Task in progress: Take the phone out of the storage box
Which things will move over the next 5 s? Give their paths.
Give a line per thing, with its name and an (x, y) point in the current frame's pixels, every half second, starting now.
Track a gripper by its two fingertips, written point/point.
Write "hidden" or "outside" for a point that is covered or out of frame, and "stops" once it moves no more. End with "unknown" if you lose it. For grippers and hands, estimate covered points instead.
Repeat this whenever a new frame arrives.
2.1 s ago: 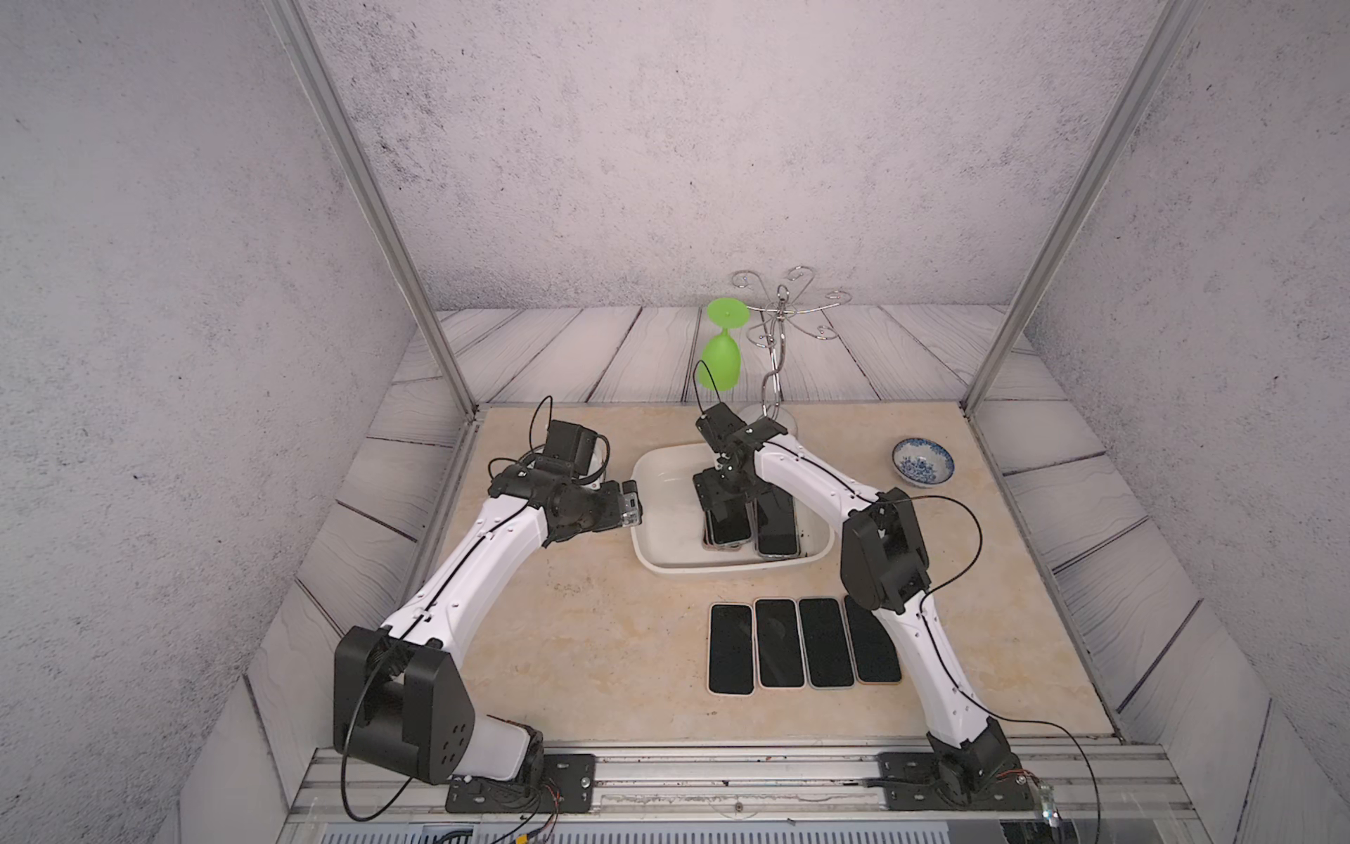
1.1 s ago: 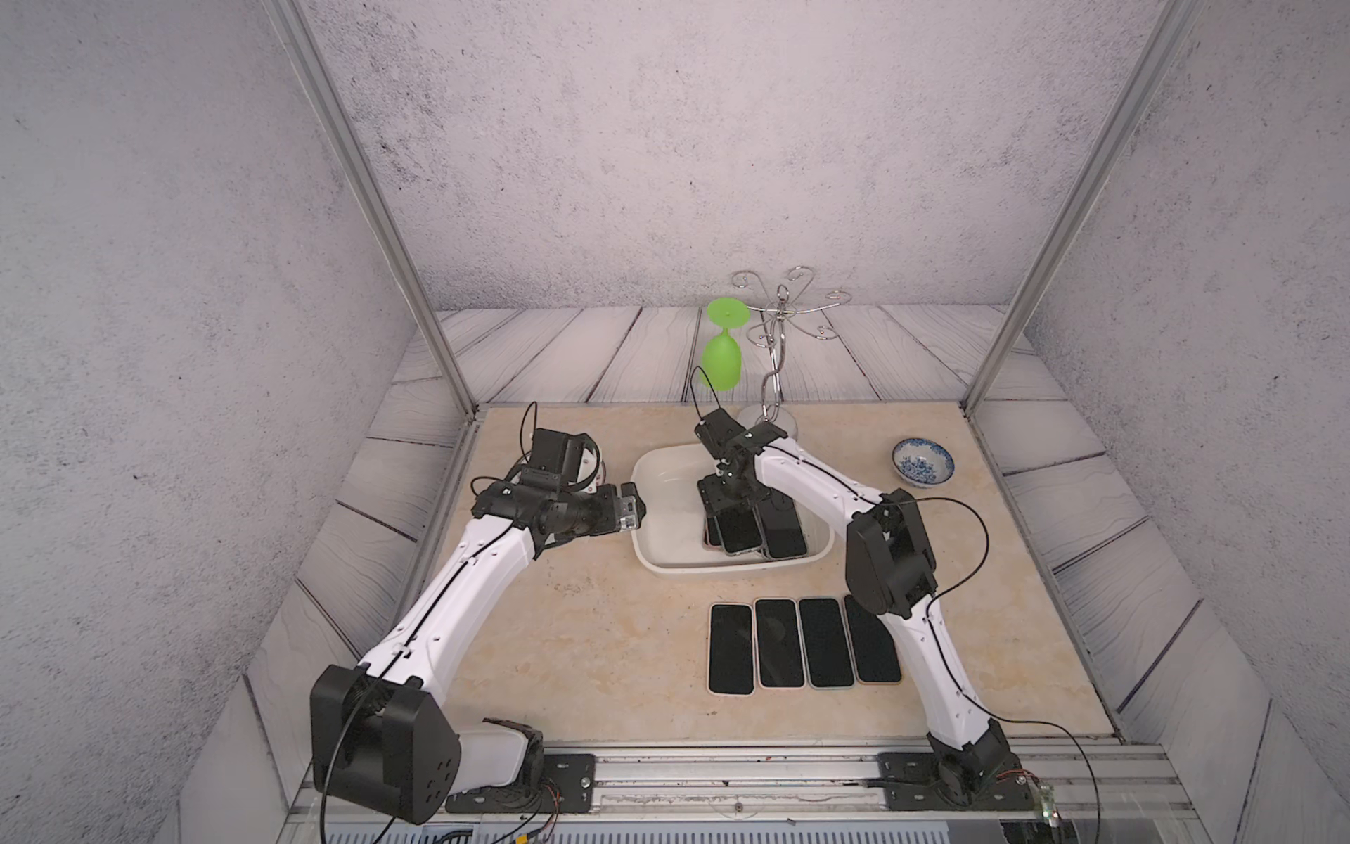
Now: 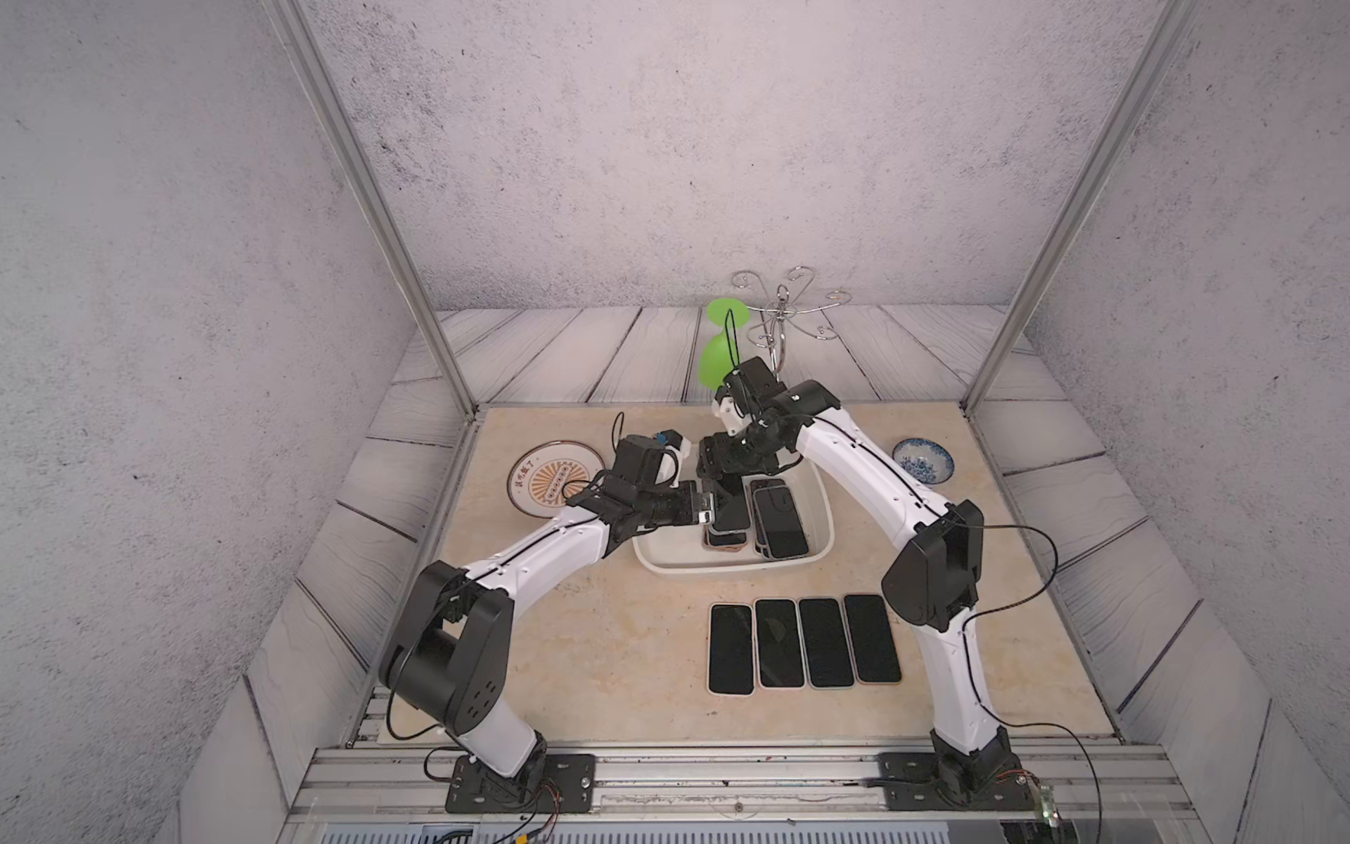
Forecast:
black phone with white edge: (723, 498) (719, 505) (689, 568) (674, 630) (682, 646) stops
robot's left gripper: (691, 503)/(730, 498) (720, 488)/(724, 488) (676, 551)/(680, 551) (656, 652)/(661, 652) (683, 643)/(687, 642) (683, 640)/(687, 639) (675, 639)/(679, 638) (682, 637)/(688, 635) (659, 650)/(698, 638) (665, 640)/(706, 628) (654, 651)/(697, 639)
robot's right gripper: (700, 473)/(738, 469) (704, 471)/(739, 475) (730, 441)/(760, 450) (737, 467)/(768, 474) (741, 478)/(773, 483) (744, 491)/(776, 495) (745, 496)/(777, 499) (747, 505)/(779, 508) (729, 502)/(764, 504) (723, 493)/(760, 490) (710, 509)/(750, 503)

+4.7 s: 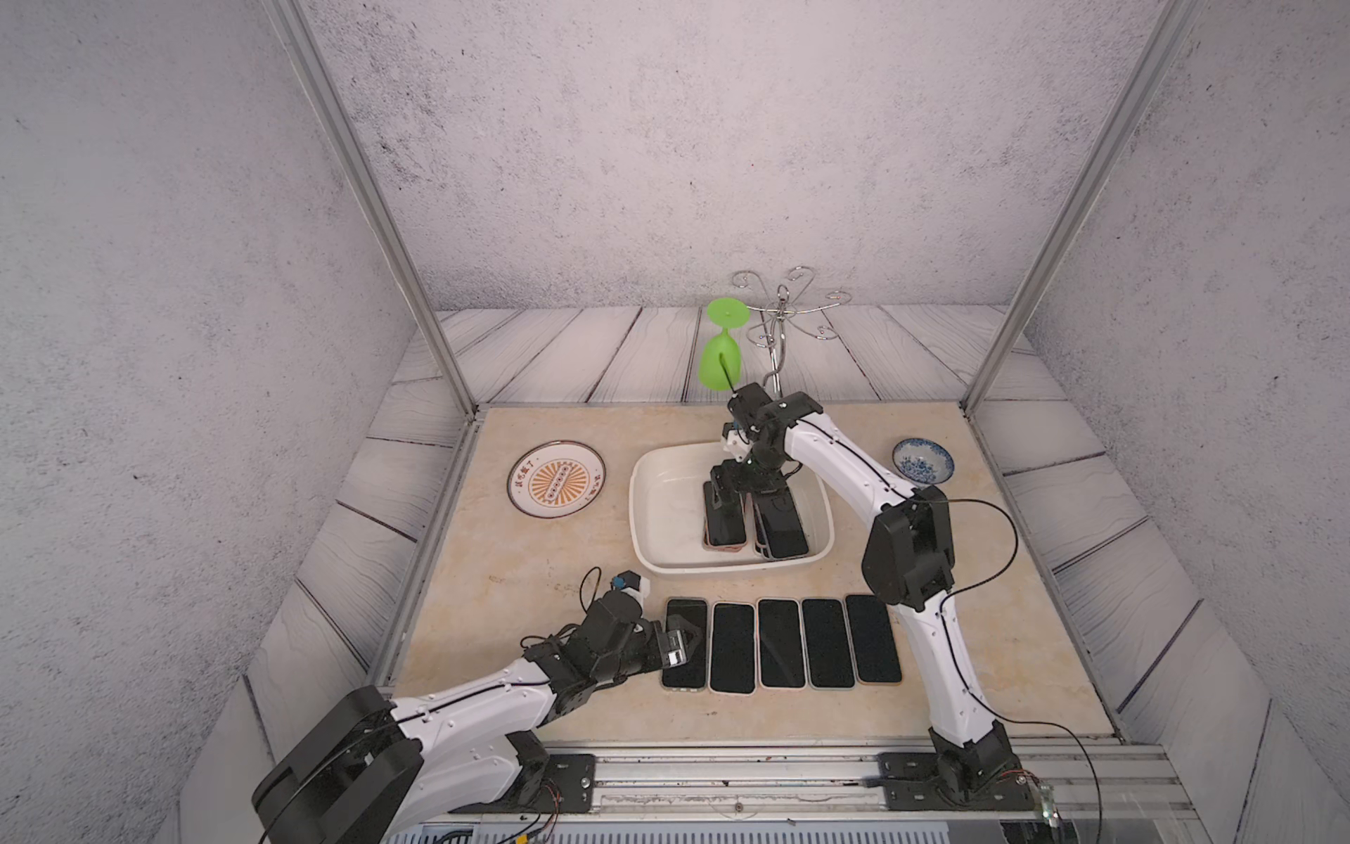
robot's left gripper: (657, 649)/(698, 637) (644, 657)/(689, 645) (599, 671)/(649, 658) (595, 676)/(646, 663) (597, 670)/(648, 658) (596, 667)/(647, 655) (591, 673)/(642, 661) (590, 675)/(641, 662) (591, 676)/(642, 664) (627, 611)/(676, 609) (681, 523)/(727, 520)
robot's right gripper: (714, 506)/(754, 501) (711, 510)/(752, 503) (700, 510)/(741, 502) (703, 507)/(737, 500) (701, 509)/(742, 499) (689, 517)/(735, 498) (692, 512)/(737, 493) (689, 517)/(734, 499) (699, 518)/(734, 504) (702, 501)/(739, 489) (700, 492)/(740, 484)

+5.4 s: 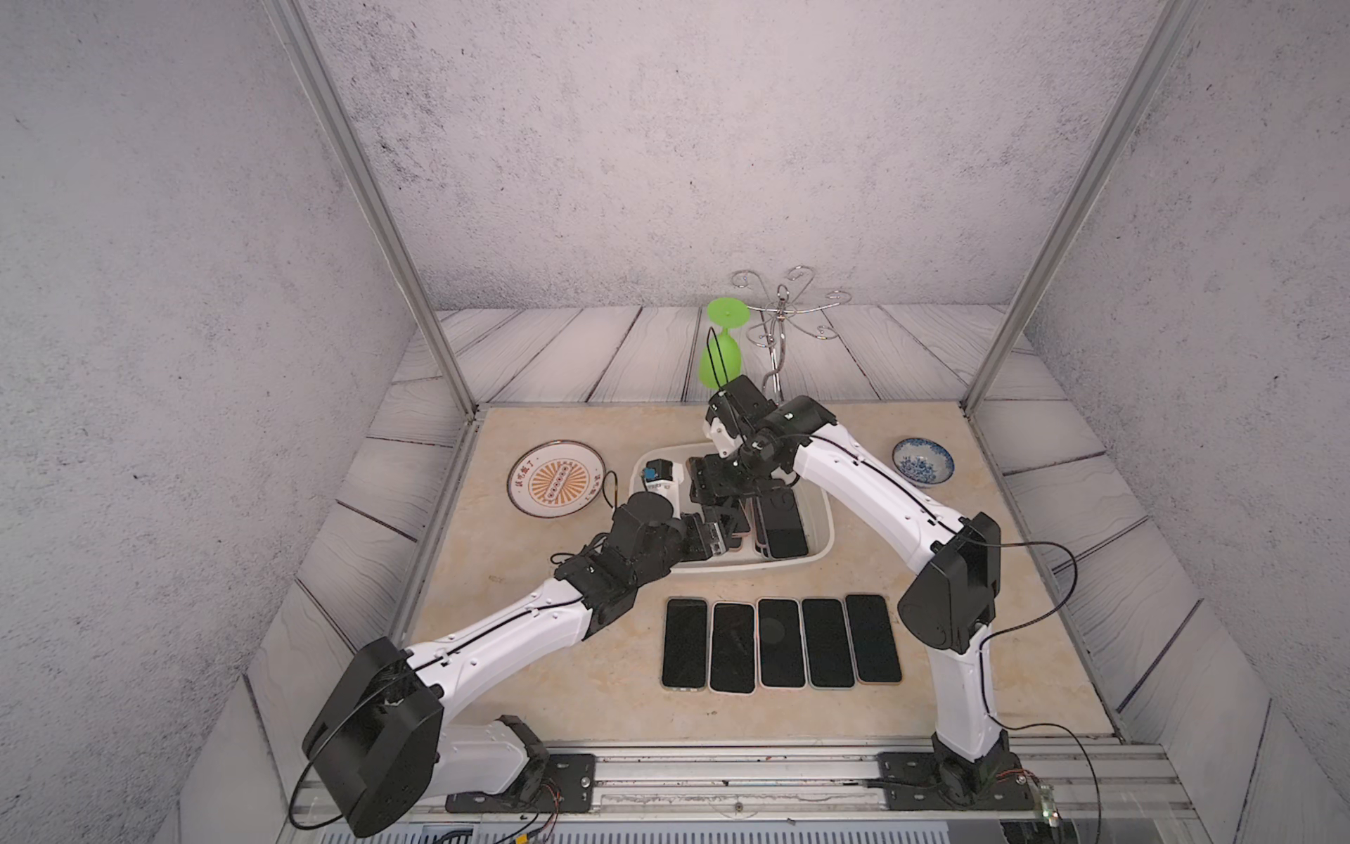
black phone with pink edge: (723, 498) (713, 502) (657, 580) (631, 651) stops
robot's left gripper: (698, 517)/(733, 511) (702, 512)/(706, 510) (645, 588)/(649, 588) (614, 676)/(619, 675) (629, 663)/(633, 661) (612, 666)/(653, 652) (611, 664)/(656, 647) (580, 654)/(632, 637) (592, 632)/(645, 620) stops
robot's right gripper: (694, 497)/(734, 492) (685, 493)/(724, 490) (671, 494)/(710, 491) (704, 482)/(744, 478) (709, 488)/(748, 481) (709, 509)/(748, 502) (728, 507)/(769, 500) (753, 505)/(795, 492) (760, 512)/(801, 499) (762, 513)/(804, 501) (766, 516)/(811, 506)

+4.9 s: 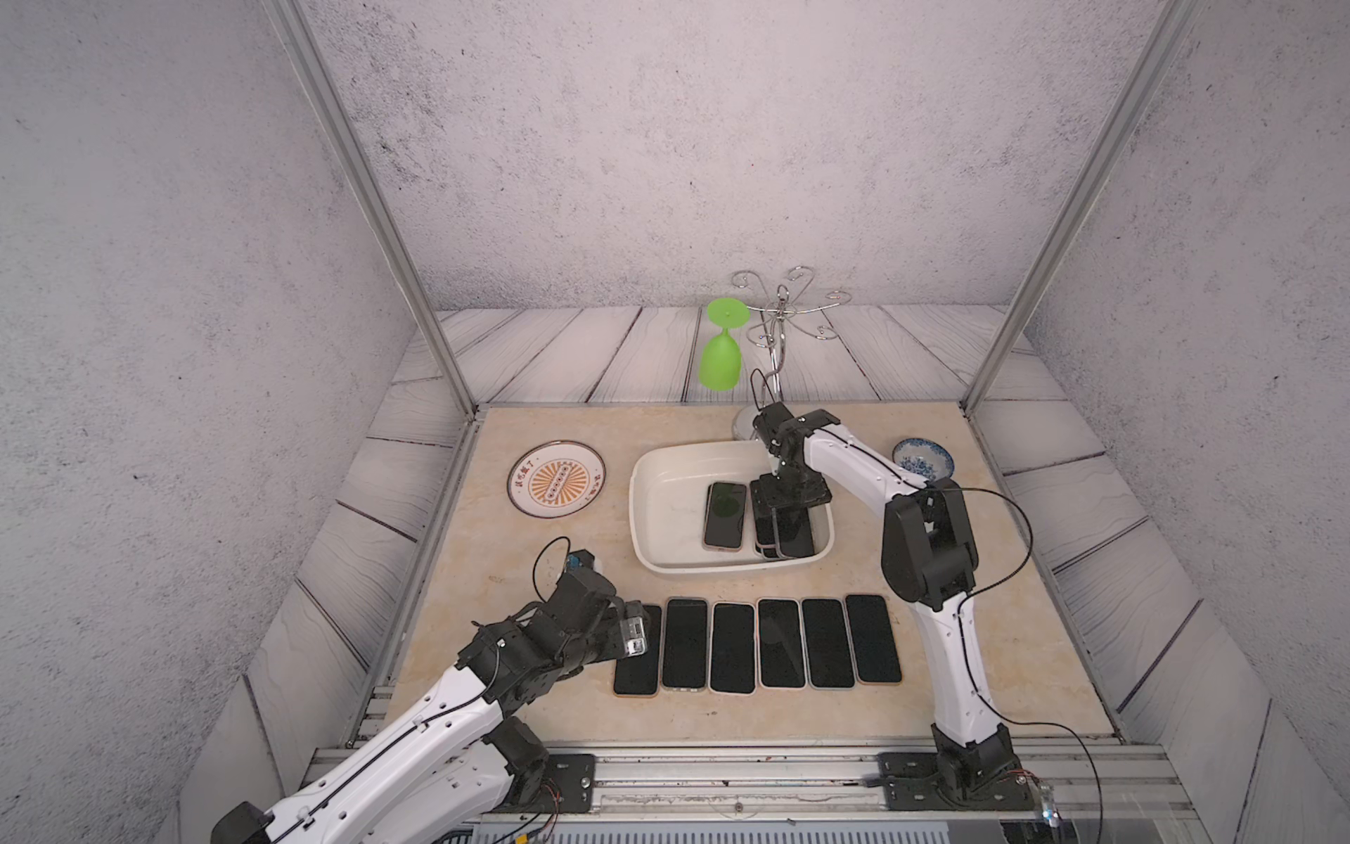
black phone with silver edge: (791, 521) (793, 521) (793, 521) (787, 522) (772, 521) (763, 519) stops
black phone with pale pink edge: (772, 513) (772, 513) (772, 513) (767, 510) (753, 506) stops
robot's left gripper: (593, 631)/(647, 621) (591, 635)/(644, 624) (588, 639)/(642, 629) (586, 640)/(640, 630) (583, 643)/(637, 633) (585, 644)/(639, 634) (586, 644)/(640, 635) (586, 643)/(639, 634) (591, 639)/(644, 631) (687, 540)/(730, 540) (734, 527)/(766, 523)
robot's right gripper: (766, 515)/(809, 505) (769, 523)/(818, 514) (768, 527)/(817, 520) (765, 526)/(801, 522) (724, 527)/(762, 517) (737, 508)/(789, 503) (737, 525)/(788, 528) (738, 515)/(786, 520) (745, 511)/(784, 515) (748, 475)/(788, 480) (745, 494)/(784, 500)

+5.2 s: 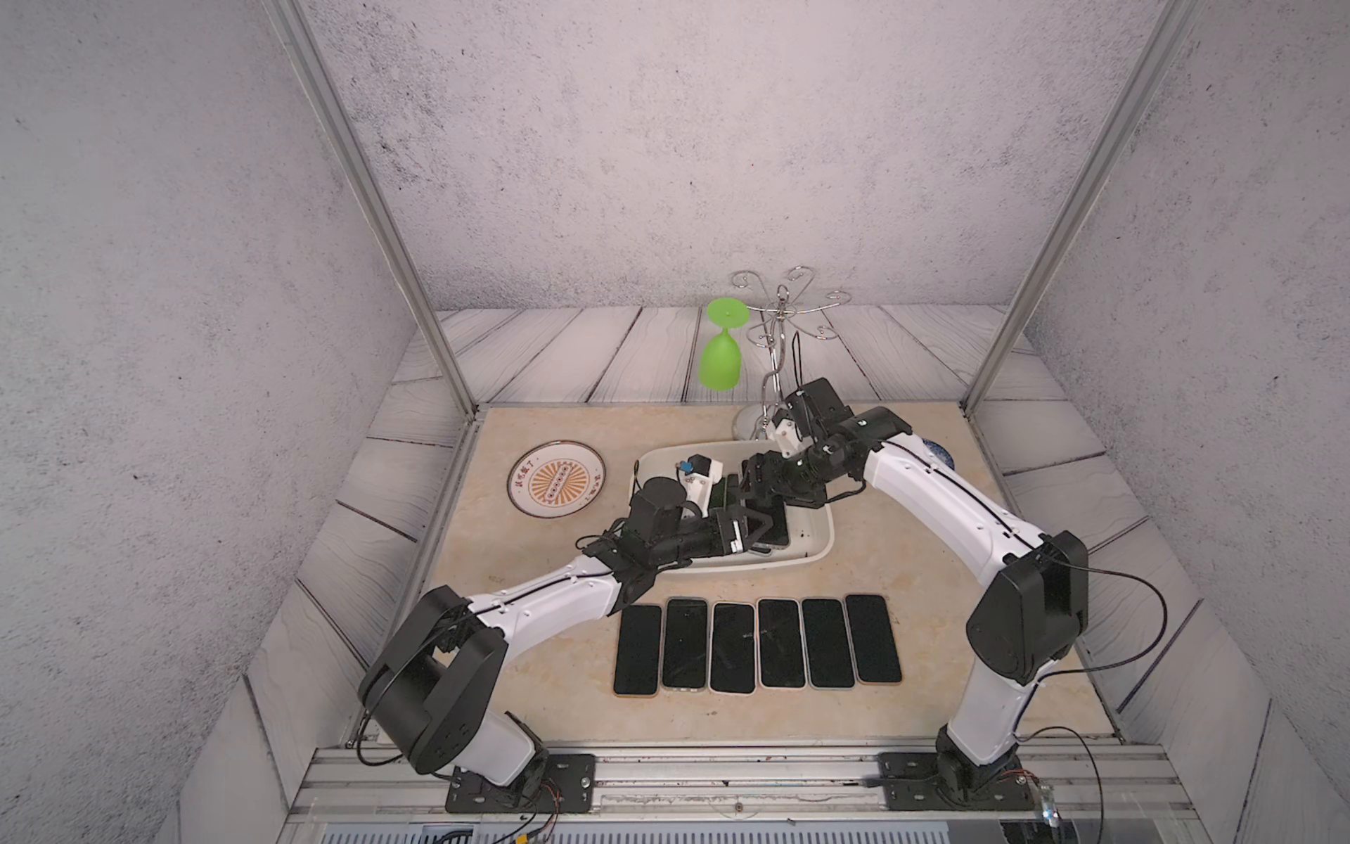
black phone with silver edge: (768, 509) (732, 523) (612, 610) (602, 636) (592, 655) stops
robot's left gripper: (749, 523)/(770, 520) (728, 534)/(732, 534) (609, 634)/(613, 632) (595, 667)/(601, 665) (579, 677)/(603, 670) (548, 679)/(600, 655) (567, 661)/(616, 639) (569, 592)/(624, 573) (591, 549)/(645, 538) (585, 555)/(638, 542) (610, 551)/(657, 542)

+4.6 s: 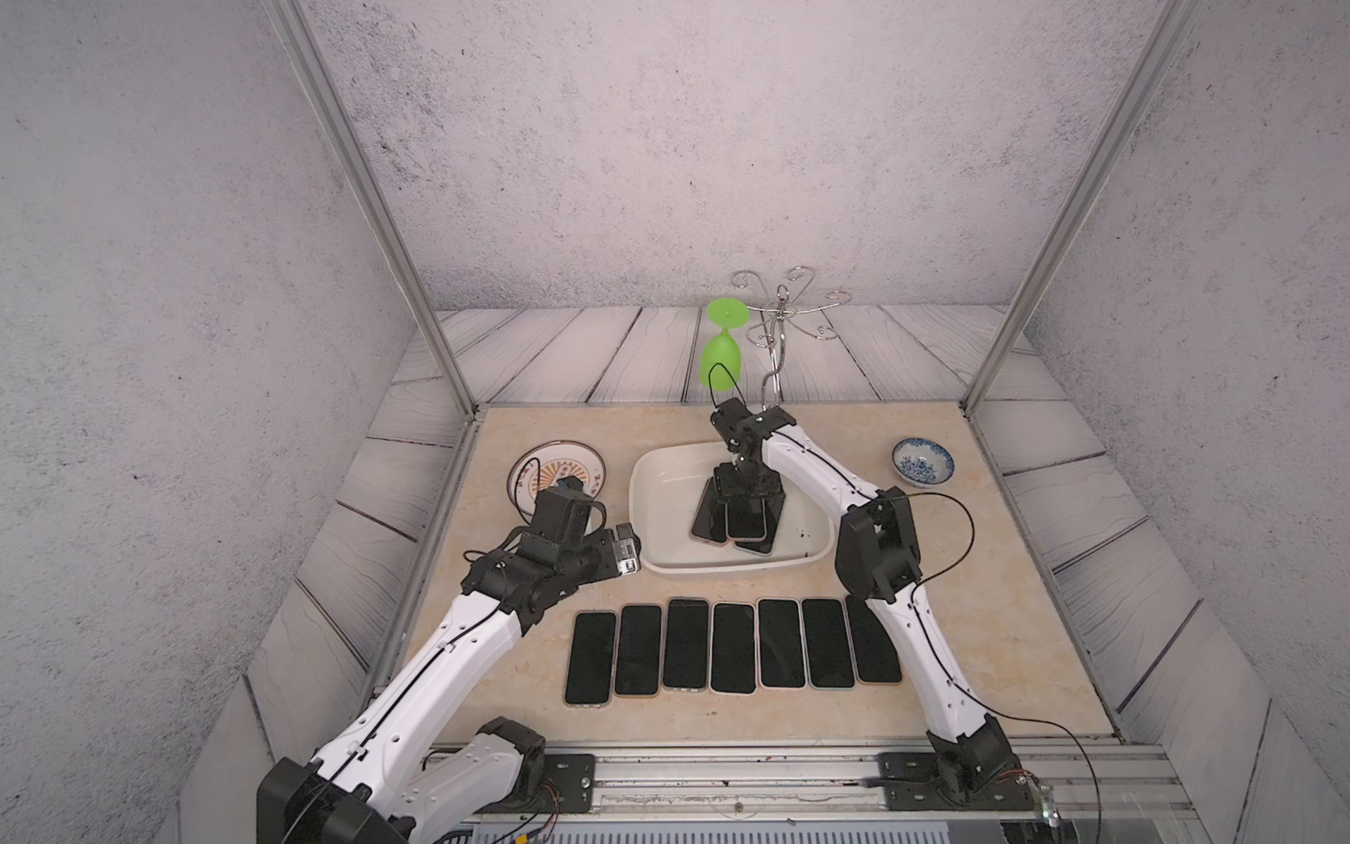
black phone with pale pink edge: (745, 506) (747, 502) (748, 504) (748, 506) (741, 507) (733, 510) (722, 528) hidden hidden hidden hidden
robot's left gripper: (585, 556)/(637, 543) (626, 545)/(669, 536) (716, 511)/(747, 508) (730, 513)/(759, 507) (714, 523)/(750, 520) (718, 527)/(750, 526) (727, 531)/(732, 531) (613, 571)/(619, 571) (566, 603)/(573, 603) (561, 629)/(567, 628) (550, 645)/(556, 643)
robot's right gripper: (726, 501)/(763, 497) (725, 492)/(764, 489) (724, 484)/(763, 482) (728, 491)/(767, 490) (723, 490)/(762, 490) (715, 491)/(753, 492) (710, 496)/(751, 496) (714, 497)/(759, 492) (713, 514)/(756, 510) stops

